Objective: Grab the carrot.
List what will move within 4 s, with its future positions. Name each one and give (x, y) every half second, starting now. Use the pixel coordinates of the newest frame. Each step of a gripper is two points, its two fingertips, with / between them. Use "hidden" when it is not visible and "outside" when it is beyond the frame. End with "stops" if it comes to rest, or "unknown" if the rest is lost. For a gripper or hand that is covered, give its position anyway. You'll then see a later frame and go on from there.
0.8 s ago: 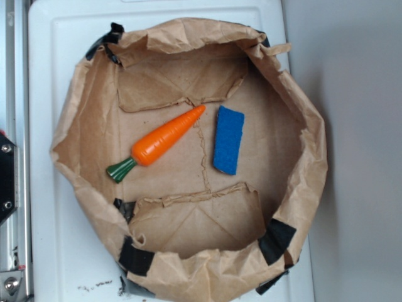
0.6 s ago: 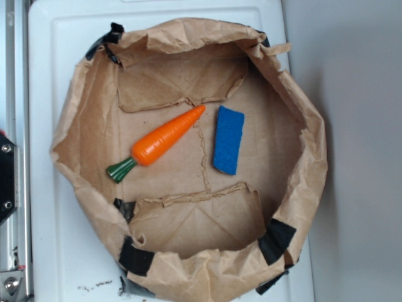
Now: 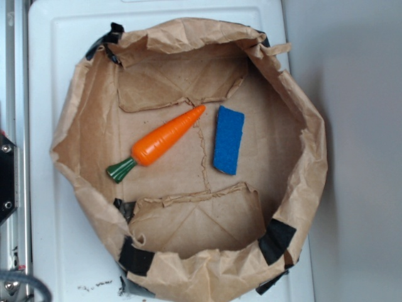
orange toy carrot: (157, 143) (157, 143) (157, 143) (157, 143) (157, 143) (157, 143) (157, 143) (170, 153) (178, 160)
black robot gripper: outside (51, 147)/(51, 179) (104, 142)/(104, 176) (135, 121)/(135, 166) (143, 113)/(143, 164) (152, 90)/(157, 148) (153, 101)/(171, 151) (172, 121)/(188, 163) (183, 133)/(199, 170)

